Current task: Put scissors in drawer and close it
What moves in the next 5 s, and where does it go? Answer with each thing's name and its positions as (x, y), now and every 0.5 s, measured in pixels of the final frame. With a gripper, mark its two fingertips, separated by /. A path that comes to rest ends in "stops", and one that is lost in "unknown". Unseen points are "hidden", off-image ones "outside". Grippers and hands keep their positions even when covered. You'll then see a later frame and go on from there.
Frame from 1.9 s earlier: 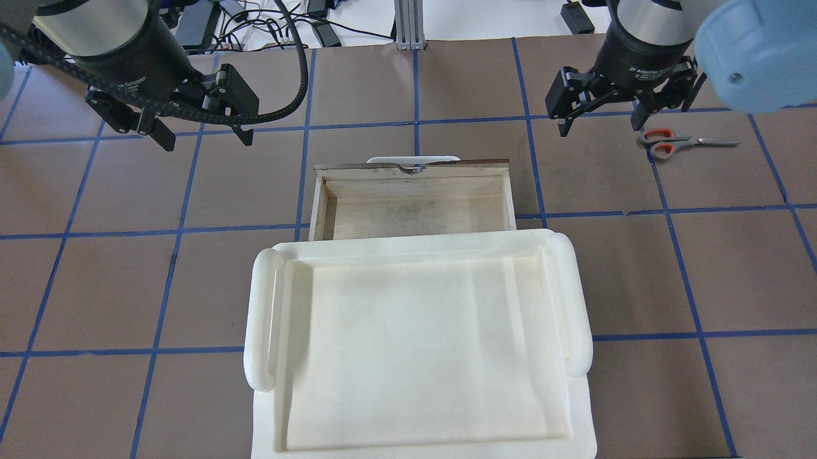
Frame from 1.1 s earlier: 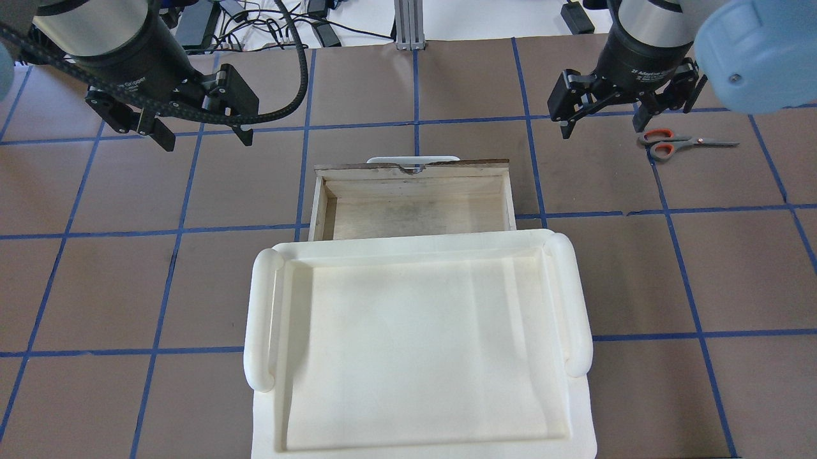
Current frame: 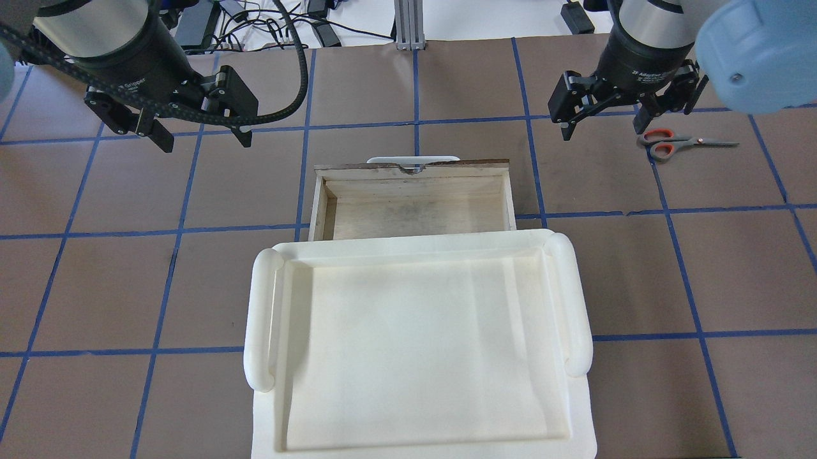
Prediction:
robot's right gripper: (568, 134)/(635, 128) (566, 133)/(633, 128) (560, 132)/(627, 125) (592, 136)/(644, 111) (674, 139)/(699, 104) (713, 148)/(717, 108) (710, 153)/(705, 114) (712, 152)/(703, 114) (703, 146)/(694, 108) (698, 152)/(688, 116) (696, 158)/(686, 122)

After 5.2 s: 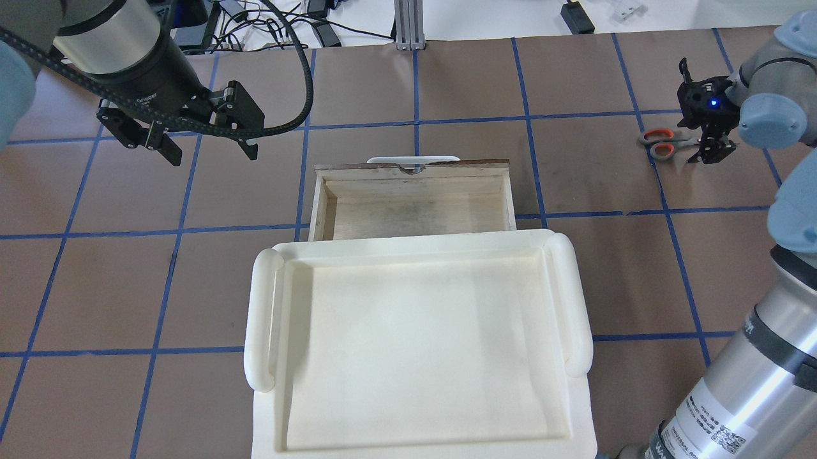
orange-handled scissors: (686, 144) (686, 145) (689, 145) (686, 124) (609, 127) (533, 131) (454, 164) (413, 194) (409, 209) (410, 221) (410, 221)
robot's left gripper: (181, 158)/(251, 153) (182, 158)/(252, 153) (183, 158)/(252, 153) (182, 158)/(252, 153) (180, 158)/(250, 153) (180, 158)/(250, 153) (180, 158)/(250, 153) (180, 159)/(250, 154) (180, 159)/(250, 154) (174, 155)/(244, 151) (162, 152)/(231, 150)
robot's right gripper: (695, 157)/(686, 124) (694, 151)/(688, 133) (697, 147)/(693, 135) (690, 126)/(685, 113) (640, 113)/(634, 99) (544, 132)/(542, 117) (448, 174)/(448, 158) (411, 206)/(413, 191) (411, 222)/(413, 207) (408, 220)/(414, 189) (425, 176)/(460, 137)

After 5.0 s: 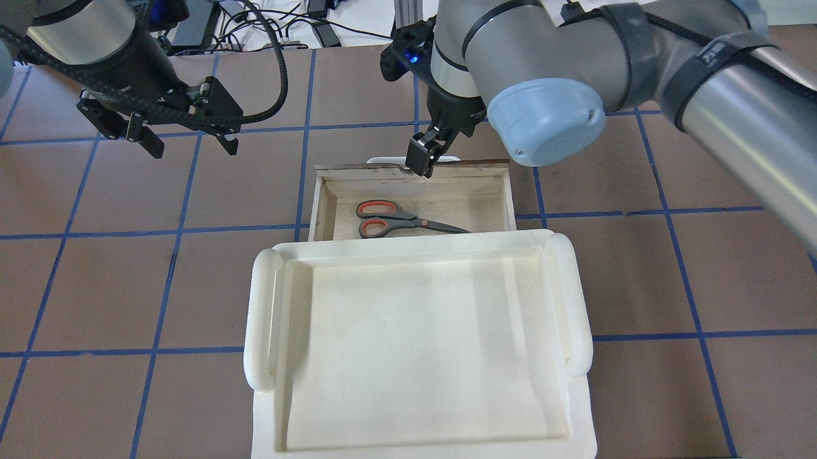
orange-handled scissors: (410, 221) (410, 221) (410, 221) (410, 221) (410, 221) (409, 222) (408, 227) (406, 232) (404, 245) hidden hidden
wooden drawer with white handle: (412, 208) (412, 208) (412, 208) (412, 208) (412, 208) (412, 210) (412, 214) (411, 219) (410, 232) (410, 244) (410, 263)
robot's left gripper: (164, 151)/(232, 148) (242, 126)/(302, 119) (329, 128)/(382, 118) (365, 122)/(414, 115) (384, 141)/(429, 136) (390, 156)/(434, 152) (394, 166)/(438, 162) (402, 176)/(448, 173) (402, 185)/(450, 183) (395, 201)/(444, 199) (383, 222)/(435, 221)
robot's right gripper: (427, 172)/(467, 135) (468, 150)/(527, 139) (532, 123)/(596, 122) (547, 119)/(613, 118) (549, 121)/(614, 119) stops

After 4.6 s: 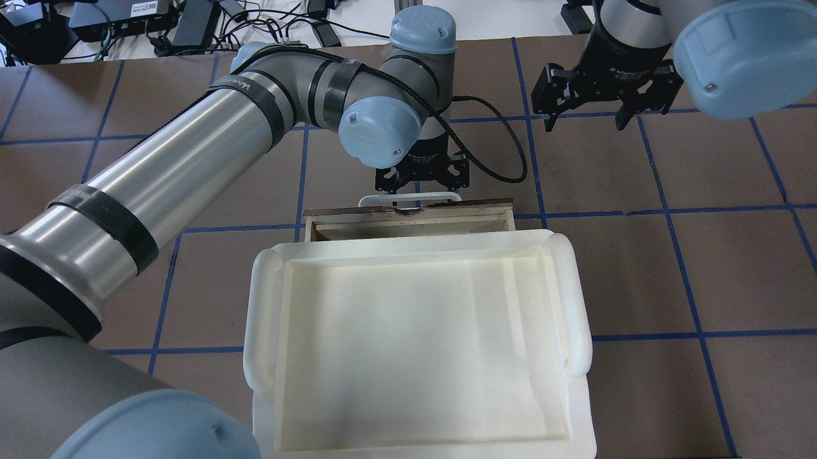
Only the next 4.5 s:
wooden drawer with white handle: (410, 249) (411, 269) (411, 282) hidden hidden hidden hidden hidden hidden hidden
robot's left gripper: (392, 205)/(442, 204) (381, 229)/(432, 229) (380, 246)/(433, 246) (382, 246)/(435, 246) (372, 181)/(428, 178) (345, 141)/(408, 137) (306, 174)/(374, 167) (214, 172)/(285, 163) (184, 145)/(255, 134) (192, 149)/(262, 143)

